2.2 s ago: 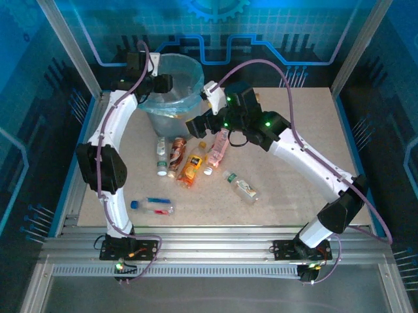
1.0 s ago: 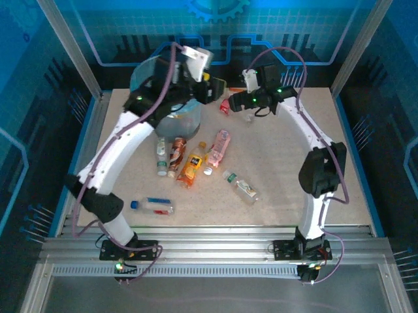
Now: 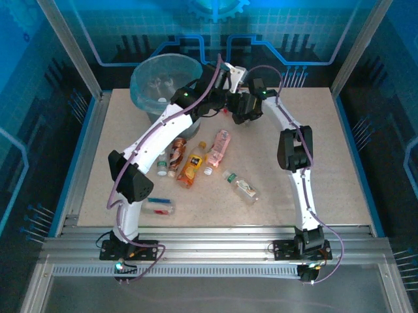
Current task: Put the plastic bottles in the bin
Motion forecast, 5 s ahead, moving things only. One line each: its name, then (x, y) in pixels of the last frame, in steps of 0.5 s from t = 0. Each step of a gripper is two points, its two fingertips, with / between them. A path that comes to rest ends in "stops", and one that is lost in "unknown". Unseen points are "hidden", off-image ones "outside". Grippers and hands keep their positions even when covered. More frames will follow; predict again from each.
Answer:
clear cola bottle with red label: (233, 109) (231, 111) (234, 108) (244, 100) (245, 98) (221, 107) (214, 111) (191, 93) (157, 62) (153, 72) (155, 91)
left gripper: (239, 93)/(254, 104) (235, 92)/(250, 103) (228, 94)/(244, 104) (223, 90)/(240, 98) (211, 81)/(230, 86) (196, 82)/(216, 85) (192, 89)/(205, 88) (167, 72)/(180, 69) (134, 42)/(147, 39) (144, 52)/(157, 52) (146, 67)/(160, 68)
right gripper: (235, 121)/(244, 110) (236, 121)/(244, 113) (241, 120)/(248, 112) (250, 118)/(260, 109) (253, 125)/(265, 117) (233, 134)/(245, 124) (226, 137)/(238, 126) (221, 125)/(237, 107) (218, 104)/(236, 86) (213, 105)/(231, 87) (208, 109)/(226, 92)

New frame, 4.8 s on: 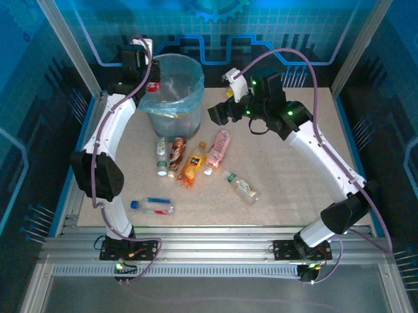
clear cola bottle with red label: (153, 87) (159, 98) (161, 102) stops
clear bottle with green and white label: (242, 187) (242, 187) (242, 187) (242, 187) (242, 187) (242, 187) (243, 186) (242, 180) (239, 170) (237, 159) (233, 148)
left gripper: (146, 67)/(159, 67) (147, 67)/(162, 71) (159, 69)/(175, 75) (176, 72)/(193, 81) (197, 115)/(212, 125) (208, 140)/(222, 150) (204, 138)/(219, 147) (200, 132)/(216, 141) (197, 122)/(215, 131) (203, 119)/(222, 128) (210, 120)/(228, 129)
right gripper: (208, 109)/(227, 92) (207, 108)/(225, 91) (211, 116)/(228, 99) (218, 129)/(232, 112) (229, 168)/(241, 152) (236, 193)/(248, 179) (237, 194)/(248, 182) (238, 190)/(248, 180) (238, 183)/(249, 175) (237, 175)/(248, 167) (233, 166)/(245, 157)

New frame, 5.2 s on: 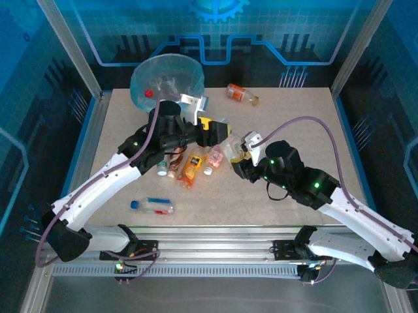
clear bottle with green and white label: (232, 144) (229, 143) (216, 117) (174, 71) (170, 79) stops
translucent bin with blue liner: (168, 95) (168, 95) (168, 95) (168, 95) (168, 95) (167, 90) (165, 88) stops
left gripper: (212, 120)/(230, 128) (214, 125)/(227, 125) (199, 100)/(212, 102) (154, 57)/(167, 57) (160, 61)/(173, 61) (163, 67)/(176, 67) (164, 69)/(177, 70) (163, 64)/(179, 70) (161, 48)/(177, 54) (162, 56)/(178, 64) (157, 106)/(176, 114)
right gripper: (231, 162)/(243, 153) (229, 161)/(242, 151) (222, 159)/(239, 141) (218, 152)/(237, 134) (212, 149)/(230, 131) (210, 150)/(227, 132) (211, 151)/(227, 132) (211, 151)/(227, 133) (211, 151)/(228, 133) (212, 147)/(228, 130) (206, 153)/(222, 141)

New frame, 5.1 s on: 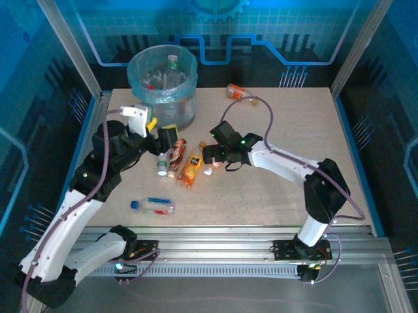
pink bottle with white cap: (217, 150) (221, 149) (225, 146) stops
left gripper: (156, 119)/(176, 127) (155, 126)/(174, 134) (158, 124)/(177, 132) (163, 121)/(182, 127) (176, 114)/(194, 120) (190, 107)/(207, 114) (200, 109)/(217, 115) (204, 110)/(221, 115) (206, 110)/(223, 116) (210, 112)/(227, 117) (212, 113)/(229, 118)
right gripper: (204, 155)/(221, 143) (211, 154)/(226, 149) (219, 158)/(233, 152) (223, 158)/(236, 153) (226, 157)/(238, 151) (229, 159)/(241, 152) (227, 160)/(240, 153) (226, 161)/(239, 154) (226, 160)/(239, 154) (225, 161)/(238, 152) (224, 162)/(237, 152)

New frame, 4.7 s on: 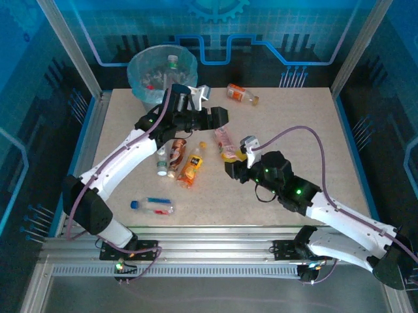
pink bottle with white cap: (227, 145) (227, 145) (227, 145) (227, 145) (227, 145) (227, 145) (226, 145) (225, 144) (220, 136) (216, 136) (187, 96)
left gripper: (212, 113)/(229, 118) (212, 112)/(229, 118) (210, 112)/(227, 117) (209, 112)/(226, 117) (206, 110)/(224, 116) (205, 110)/(223, 115) (202, 111)/(220, 115) (198, 113)/(217, 116) (198, 114)/(216, 117) (200, 117)/(214, 117) (165, 77)/(180, 74)
right gripper: (224, 161)/(237, 151) (224, 162)/(236, 152) (223, 162)/(235, 152) (223, 163)/(235, 153) (223, 162)/(234, 152) (217, 151)/(230, 139) (216, 148)/(229, 138) (218, 151)/(231, 142) (214, 148)/(228, 140) (210, 150)/(228, 139) (207, 137)/(228, 123)

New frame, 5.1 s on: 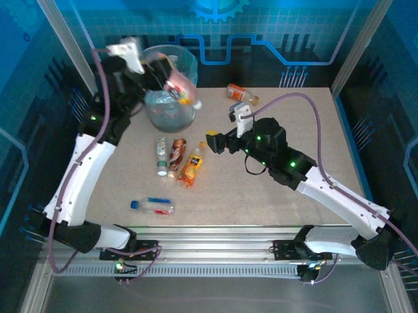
pink bottle with white cap: (178, 83) (163, 66) (161, 67) (161, 76) (160, 80) (160, 82) (160, 83) (165, 80) stops
left gripper: (155, 65)/(170, 61) (152, 49)/(166, 47) (157, 54)/(171, 55) (160, 57)/(176, 61) (159, 52)/(176, 56) (163, 54)/(179, 61) (164, 52)/(181, 59) (171, 44)/(186, 51) (181, 42)/(196, 51) (176, 51)/(193, 56) (173, 56)/(192, 59)
right gripper: (206, 133)/(229, 119) (205, 135)/(226, 120) (203, 132)/(221, 115) (201, 133)/(219, 115) (199, 133)/(217, 114) (198, 135)/(215, 115) (197, 133)/(214, 113) (197, 132)/(214, 112) (198, 132)/(215, 113) (194, 133)/(210, 116) (192, 134)/(208, 117)

